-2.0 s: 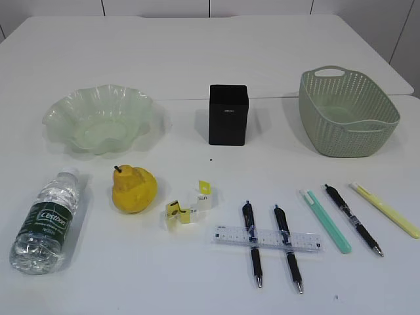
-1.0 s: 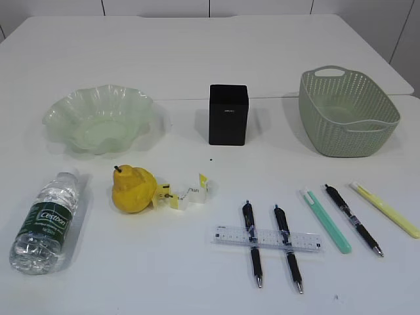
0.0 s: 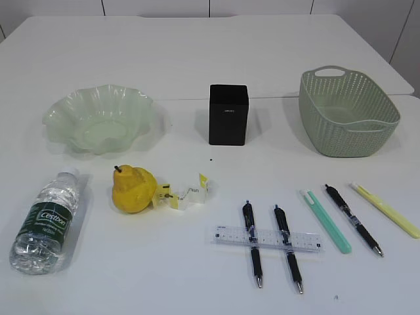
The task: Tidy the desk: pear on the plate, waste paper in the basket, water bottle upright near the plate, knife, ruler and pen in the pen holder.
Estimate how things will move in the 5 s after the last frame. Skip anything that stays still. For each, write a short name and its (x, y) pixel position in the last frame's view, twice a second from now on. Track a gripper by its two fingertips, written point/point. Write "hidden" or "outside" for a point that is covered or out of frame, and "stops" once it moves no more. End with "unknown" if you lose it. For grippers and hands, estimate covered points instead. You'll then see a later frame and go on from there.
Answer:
robot's left gripper: outside outside outside outside outside outside (32, 108)/(66, 120) (89, 131)/(123, 144) (109, 157)/(141, 168) (114, 167)/(146, 178) (117, 175)/(147, 185)
robot's right gripper: outside outside outside outside outside (415, 186)/outside stops

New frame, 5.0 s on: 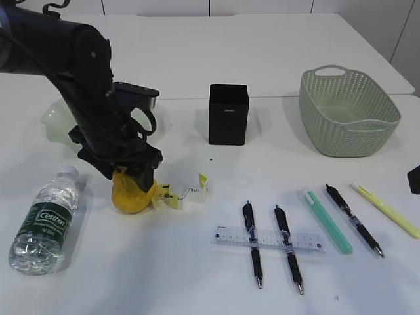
yellow pear: (134, 189) (138, 192) (136, 175) (119, 116) (97, 89) (96, 94) (97, 108) (97, 122) (98, 126) stops
robot's left gripper: (118, 176)/(147, 186) (124, 182)/(144, 188) (123, 171)/(140, 177) (110, 106)/(127, 112) (79, 71)/(97, 73) (89, 97)/(105, 98) (87, 108)/(103, 109) (85, 113)/(101, 114) (85, 114)/(102, 116) (83, 120)/(104, 121) (76, 110)/(104, 112)
robot's right gripper: (415, 186)/outside (415, 186)/outside (415, 186)/outside (414, 186)/outside (411, 192)/outside (416, 213)/outside stops

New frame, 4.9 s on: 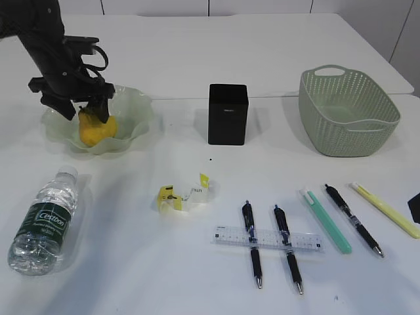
robot's left gripper: (78, 115)/(106, 117) (45, 68)/(72, 72) (3, 32)/(34, 36) outside outside outside outside outside outside stops
robot's right gripper: (417, 216)/outside (415, 210)/outside (413, 200)/outside (383, 166)/(411, 158) (291, 137)/(314, 124) (226, 157)/(240, 140) (201, 174)/(208, 152) (182, 194)/(187, 171) (178, 200)/(183, 178) (175, 207)/(180, 185) (175, 209)/(180, 192)

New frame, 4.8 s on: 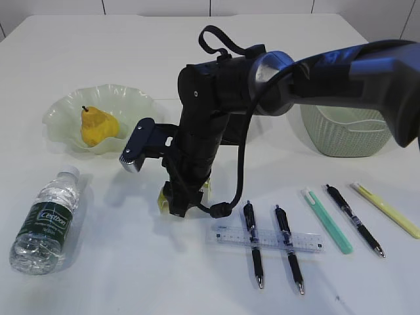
yellow and white waste paper: (184, 196) (185, 198) (188, 182) (224, 154) (306, 114) (351, 87) (348, 96) (352, 107) (356, 108) (368, 94) (365, 91)
robot's right gripper: (175, 211)/(180, 191) (177, 209)/(180, 199) (175, 196)/(175, 196) (188, 170)/(188, 170) (300, 105)/(300, 105) (338, 70)/(338, 70) (344, 90)/(344, 90) (330, 101)/(347, 100) (324, 100)/(352, 100) (330, 94)/(363, 90) (330, 84)/(360, 82)

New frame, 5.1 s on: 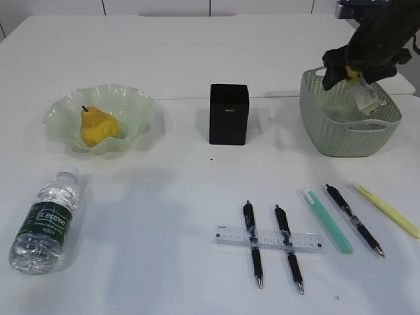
yellow and white waste paper: (364, 91) (367, 94) (370, 96) (343, 119) (344, 126) stops
robot's right gripper: (328, 85)/(359, 83) (335, 93)/(364, 89) (345, 96)/(373, 90) (332, 92)/(359, 78) (340, 95)/(368, 79) (325, 77)/(356, 67) (317, 89)/(346, 82) (355, 152)/(385, 143) (376, 183)/(407, 173) (399, 202)/outside (392, 193)/outside

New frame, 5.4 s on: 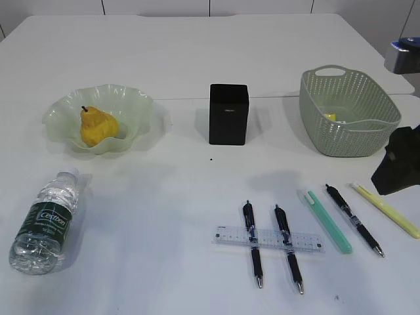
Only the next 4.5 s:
robot's left gripper: outside outside/(29, 176) (24, 173)/(63, 169) (29, 194)/(68, 194) (29, 194)/(69, 193) (34, 199)/(74, 198) (37, 200)/(77, 199) (39, 205)/(78, 204) (43, 206)/(73, 205) (44, 205)/(72, 205)
robot's right gripper: (381, 187)/(414, 178) (379, 183)/(411, 175) (376, 178)/(408, 169) (370, 182)/(402, 174) stops

